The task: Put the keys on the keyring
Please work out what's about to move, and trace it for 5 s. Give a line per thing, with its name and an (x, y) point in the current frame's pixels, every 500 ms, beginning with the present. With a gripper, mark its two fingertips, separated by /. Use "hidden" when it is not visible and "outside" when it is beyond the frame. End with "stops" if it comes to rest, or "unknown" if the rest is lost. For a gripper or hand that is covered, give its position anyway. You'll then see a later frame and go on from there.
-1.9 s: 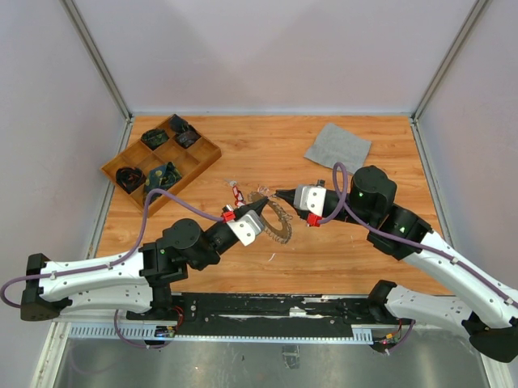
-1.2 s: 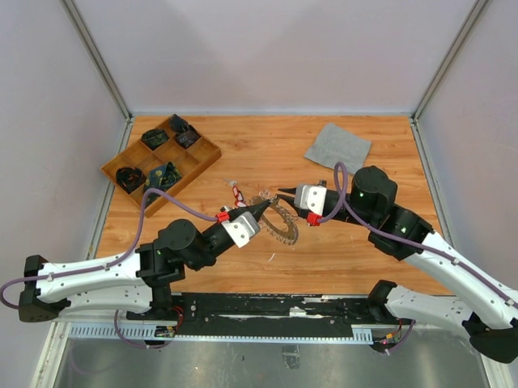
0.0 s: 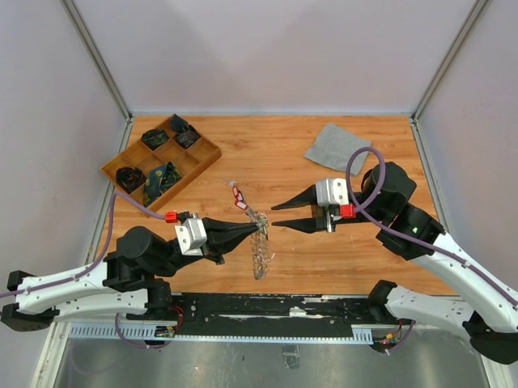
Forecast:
large keyring with wire loops: (260, 245) (260, 247) (262, 248) (260, 249) (261, 248) (269, 243) (276, 244) (278, 248) (279, 251) (281, 249) (272, 248)
robot's left gripper: (258, 226)/(258, 226) (259, 229)/(259, 229) (259, 231)/(259, 231) (260, 232)/(260, 232) (260, 232)/(260, 232) (258, 224)/(261, 235) (267, 219)/(274, 234) (271, 222)/(276, 235) (278, 229)/(281, 237) (279, 233)/(279, 233) (276, 232)/(276, 232)
robot's right gripper: (272, 222)/(271, 210) (265, 232)/(264, 225) (265, 235)/(263, 224) (263, 234)/(261, 228) (261, 232)/(261, 232) (268, 226)/(268, 225) (280, 224)/(280, 223) (281, 233)/(281, 232) (280, 233)/(280, 233) (280, 234)/(280, 234) (282, 232)/(280, 224)

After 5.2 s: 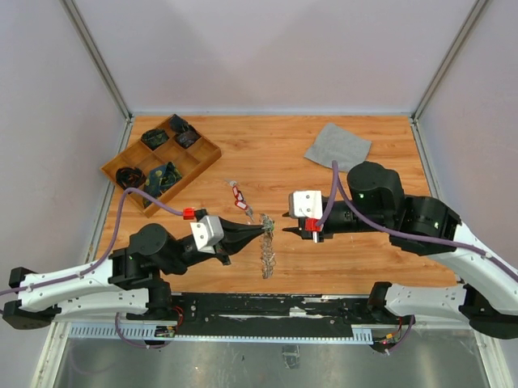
large keyring with wire loops: (267, 246) (258, 244) (254, 243) stops
robot's left gripper: (265, 228)/(265, 228) (253, 225)/(253, 225) stops
robot's right gripper: (282, 228)/(282, 217) (265, 224)/(267, 210) (259, 225)/(260, 214) (255, 225)/(256, 222) (257, 224)/(257, 224) (260, 222)/(260, 222) (260, 221)/(260, 220) (258, 225)/(258, 222) (270, 218)/(271, 211) (257, 226)/(257, 218) (253, 228)/(253, 221)

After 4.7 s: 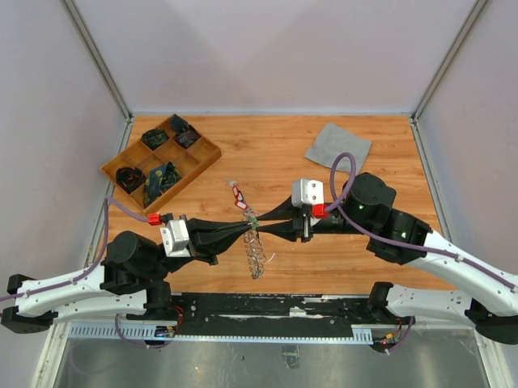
large keyring with wire loops: (254, 244) (253, 244) (257, 244) (274, 243) (283, 252) (283, 254) (281, 256) (278, 256) (278, 255) (279, 252) (272, 249)
robot's left gripper: (252, 225)/(252, 225) (252, 225)/(252, 225) (252, 223)/(254, 230) (259, 222)/(263, 233) (271, 226)/(275, 237) (273, 225)/(275, 236) (278, 229)/(280, 239) (278, 228)/(280, 237) (278, 230)/(279, 236) (279, 233)/(279, 233) (270, 231)/(270, 231)
robot's right gripper: (256, 228)/(256, 220) (252, 226)/(252, 225) (258, 224)/(258, 224) (277, 226)/(277, 225) (287, 237)/(287, 237) (288, 237)/(288, 236) (284, 236)/(284, 236) (281, 236)/(281, 235) (281, 235)/(281, 235) (281, 235)/(281, 234) (278, 229)/(278, 219)

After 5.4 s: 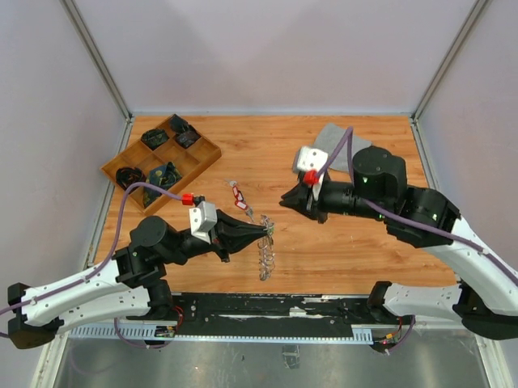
large keyring with wire loops: (266, 247) (261, 239) (258, 243) (257, 235) (258, 237) (257, 240) (262, 238) (270, 239) (276, 242) (282, 247) (279, 247)
robot's left gripper: (267, 229)/(267, 229) (261, 217)/(261, 217) (256, 217)/(256, 217) (256, 217)/(256, 217) (256, 219)/(256, 219) (257, 220)/(257, 220) (256, 219)/(257, 221) (255, 210)/(256, 223) (266, 212)/(267, 225) (272, 221)/(272, 234) (274, 220)/(274, 234)
robot's right gripper: (280, 200)/(281, 197) (284, 207)/(286, 199) (269, 214)/(269, 208) (262, 222)/(262, 215) (260, 225)/(260, 217) (258, 224)/(258, 218) (258, 222)/(258, 222) (267, 220)/(267, 219) (282, 228)/(282, 228) stops

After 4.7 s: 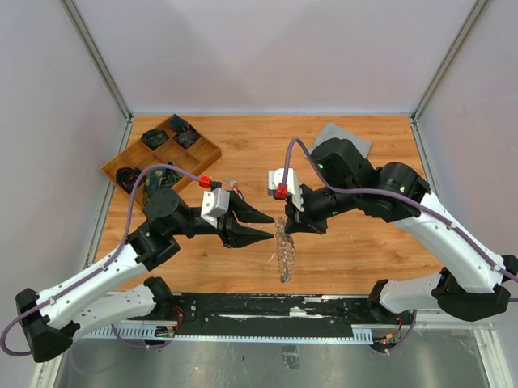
large keyring with wire loops: (284, 249) (276, 245) (276, 244) (276, 246) (273, 245) (268, 245) (268, 243) (269, 242) (267, 242) (268, 241) (275, 241)
robot's left gripper: (274, 221)/(273, 234) (276, 220)/(275, 234) (276, 221)/(276, 232) (277, 228)/(277, 228) (273, 227)/(273, 227) (270, 225)/(270, 225) (266, 222)/(266, 222) (265, 222)/(265, 222) (265, 222)/(265, 222) (265, 222)/(265, 224) (268, 217)/(269, 227)
robot's right gripper: (285, 231)/(285, 230) (283, 231)/(283, 230) (281, 231)/(281, 231) (280, 230)/(280, 230) (282, 227)/(282, 223) (283, 227)/(283, 220) (274, 224)/(274, 217) (269, 225)/(269, 219) (265, 225)/(265, 222) (266, 225)/(266, 225) (273, 223)/(273, 223)

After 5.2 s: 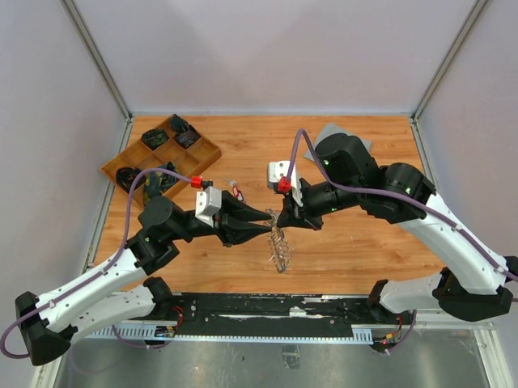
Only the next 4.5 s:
large keyring with wire loops: (278, 241) (277, 244) (274, 246) (274, 246) (269, 245) (267, 242) stops
robot's left gripper: (271, 217)/(271, 227) (274, 217)/(275, 228) (276, 223)/(276, 224) (273, 224)/(273, 224) (268, 223)/(268, 223) (264, 222)/(264, 222) stops
robot's right gripper: (277, 225)/(277, 224) (279, 226)/(279, 225) (277, 225)/(277, 225) (282, 221)/(283, 214) (277, 226)/(278, 216) (271, 233)/(271, 222) (271, 239)/(272, 226) (267, 239)/(267, 226) (267, 230)/(267, 228) (273, 227)/(273, 225)

